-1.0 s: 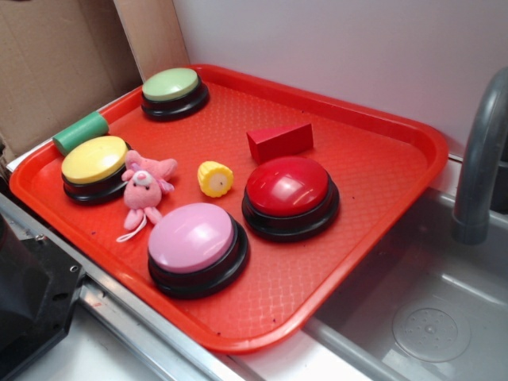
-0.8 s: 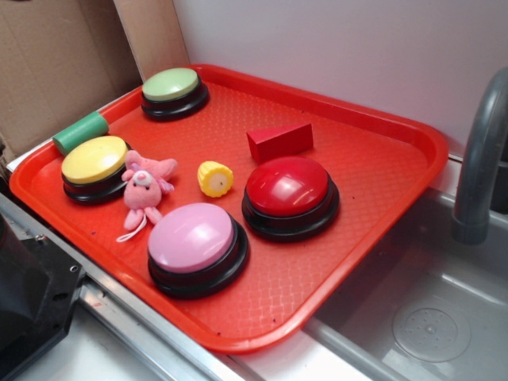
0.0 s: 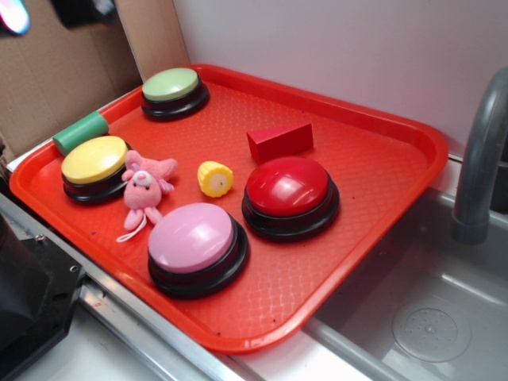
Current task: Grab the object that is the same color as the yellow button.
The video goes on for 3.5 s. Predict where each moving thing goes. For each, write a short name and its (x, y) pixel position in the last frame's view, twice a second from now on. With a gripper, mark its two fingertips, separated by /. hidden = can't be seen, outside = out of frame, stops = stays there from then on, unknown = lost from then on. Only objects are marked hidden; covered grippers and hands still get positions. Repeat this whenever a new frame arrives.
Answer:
yellow toy corn piece: (215, 179) (215, 179) (215, 179) (216, 179) (220, 179) (217, 166) (193, 98) (177, 20)
robot's right gripper: (30, 43)/(96, 35) (108, 106)/(179, 84) (165, 155)/(227, 133) (193, 189)/(250, 168) (197, 197)/(247, 180) (201, 198)/(244, 184) (184, 111)/(230, 107) (176, 14)/(219, 6)

